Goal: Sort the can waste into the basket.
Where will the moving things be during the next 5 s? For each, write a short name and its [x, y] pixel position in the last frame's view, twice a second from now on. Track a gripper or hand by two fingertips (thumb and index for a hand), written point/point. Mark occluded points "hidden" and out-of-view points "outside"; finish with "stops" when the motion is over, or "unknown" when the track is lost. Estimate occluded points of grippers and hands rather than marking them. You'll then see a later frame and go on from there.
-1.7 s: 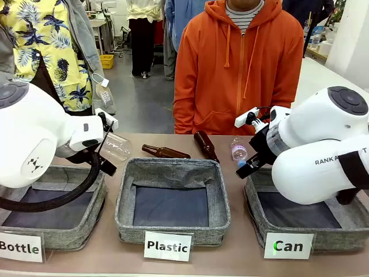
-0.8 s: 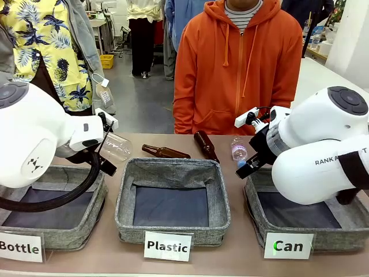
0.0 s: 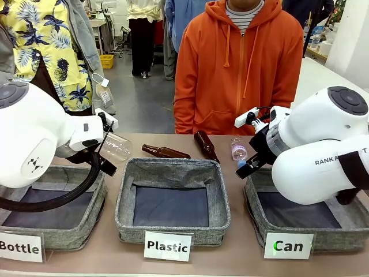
brown glass bottle: [206, 146] [206, 146] [206, 146] [206, 146] [206, 146] [206, 146] [206, 146] [206, 146] [206, 137] [173, 139] [118, 154]
hand on the left: outside outside outside outside outside [205, 130]/[200, 135] [214, 136]/[207, 144] [216, 141]/[210, 150] [215, 134]/[208, 141] [184, 139]/[170, 141] [131, 158]/[109, 154]
robot's left gripper: [113, 174]/[93, 160] [118, 163]/[96, 155] [59, 123]/[49, 128] outside outside outside outside [33, 114]/[2, 122] [31, 120]/outside [41, 128]/[12, 132] [46, 142]/[20, 148]
robot's right gripper: [257, 160]/[238, 173] [256, 155]/[235, 165] [310, 122]/[296, 109] outside outside outside stops

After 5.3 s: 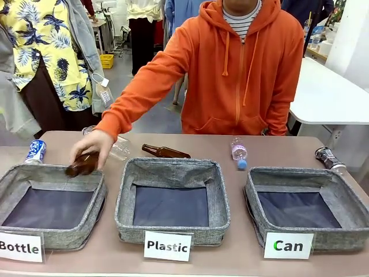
brown glass bottle: [85, 163] [83, 176] [81, 188] [79, 200] [78, 205] stops
hand on the left: [100, 169]/[73, 162] [124, 150]/[104, 147] [149, 131]/[136, 131] [173, 113]/[168, 115] [204, 110]/[201, 114] outside outside outside outside outside outside
hand on the right: outside outside outside outside outside outside outside outside [250, 134]/[255, 140] [228, 128]/[238, 134] [228, 148]/[238, 156]
robot's left gripper: [9, 116]/outside outside outside outside outside [9, 121]/outside [38, 149]/[13, 149] [45, 152]/[17, 156] [48, 150]/[22, 154] [42, 153]/[27, 156] [36, 156]/[31, 157]

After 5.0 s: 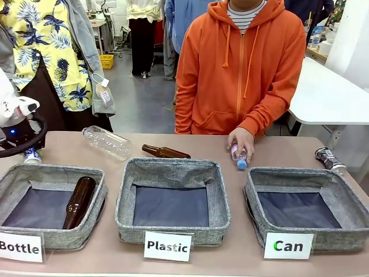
small plastic bottle with blue cap: [239, 153] [243, 143] [224, 156] [202, 196] [181, 200] [159, 204] [150, 206] stops
blue and white can: [32, 154] [32, 152] [21, 114] [9, 144] [40, 137] [70, 130] [176, 137] [303, 152] [319, 165] [309, 215] [310, 214]
hand on the left: outside outside outside outside outside outside outside outside outside [194, 128]/[190, 133] [156, 109]/[146, 112]
hand on the right: [228, 148]/[238, 156] [232, 138]/[240, 145] [210, 150]/[220, 155] [188, 184]/[200, 199] [217, 159]/[225, 169] [245, 135]/[250, 139] outside outside outside outside outside
robot's left gripper: [36, 156]/[31, 157] [38, 154]/[27, 156] [30, 114]/[20, 116] [14, 141]/[13, 137] [8, 156]/[9, 151] [37, 142]/[37, 136] [193, 123]/[190, 111] [312, 167]/[309, 154] [329, 181]/[327, 162] [332, 186]/[329, 157] [324, 178]/[319, 147]

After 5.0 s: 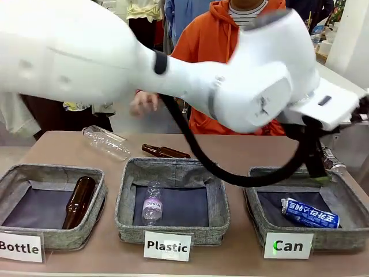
small plastic bottle with blue cap: [152, 205] [152, 205] [152, 205] [152, 205] [152, 205] [151, 205] [145, 206] stops
large clear plastic bottle: [107, 143] [107, 143] [107, 143] [132, 147] [164, 153] [178, 188] [173, 207] [172, 212] stops
hand on the left: [156, 109]/[146, 112] [128, 133]/[101, 134] [118, 137]/[97, 143] [141, 144]/[122, 150] [170, 153]/[152, 159] [192, 155]/[183, 162] [190, 141]/[181, 147] [200, 114]/[195, 119] outside outside outside
robot's left gripper: [324, 178]/[319, 147] [228, 124]/[222, 101] [61, 108]/[63, 106] outside outside stops
robot's right gripper: outside outside [347, 152]/[345, 124] [336, 152]/[342, 119] [334, 154]/[339, 121] [334, 154]/[339, 121] [335, 154]/[333, 125] outside/[356, 114] outside outside/[356, 113] outside/[346, 116]

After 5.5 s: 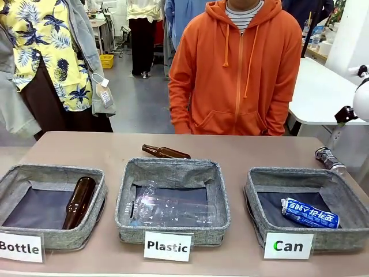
brown glass bottle: [166, 152] [166, 152] [166, 152] [166, 152] [167, 152] [128, 139] [97, 155] [68, 178] [39, 201] [33, 206] [34, 206]
crushed black can: [330, 160] [330, 160] [330, 160] [330, 160] [330, 160] [332, 160] [337, 152] [344, 142] [350, 131] [341, 142] [327, 159]
hand on the left: outside [202, 119]/[197, 127] [190, 141]/[176, 148] [174, 149]/[167, 158] [175, 149]/[166, 157] [138, 139]/[118, 143] [118, 145]/[96, 148] [103, 155]/[81, 157] [88, 166]/[65, 166] [133, 146]/[119, 148] [194, 120]/[189, 124]
robot's left gripper: outside outside outside outside outside outside outside outside outside outside [5, 164]/[14, 181]
robot's right gripper: [368, 120]/[339, 125] [357, 133]/[330, 136] [348, 143]/[323, 145] [344, 150]/[319, 152] [331, 161]/[325, 161] [329, 161]/[328, 161] [333, 161]/[324, 161] [342, 143]/[333, 143] [350, 129]/[340, 128] [335, 148]/[333, 151] [317, 157]/[319, 164]

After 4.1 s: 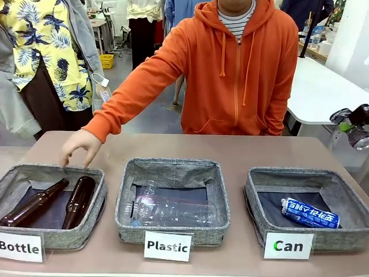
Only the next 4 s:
blue and white can: [310, 214] [310, 214] [310, 214] [311, 216] [315, 224] stops
crushed black can: [352, 129] [338, 146] [324, 162] [307, 194] [286, 192] stops
hand on the left: [85, 168]/[62, 168] [145, 141]/[133, 143] [206, 114]/[204, 119] outside outside outside outside outside outside
robot's left gripper: outside outside [12, 169]/[18, 185] [0, 164]/[11, 182] stops
robot's right gripper: [349, 129]/[341, 129] [330, 151]/[329, 155] [315, 159]/[317, 166] [313, 157]/[316, 169] [315, 152]/[319, 169] [313, 141]/[303, 137] [289, 156]/[281, 129] [289, 150]/[285, 116] [288, 153]/[282, 120]

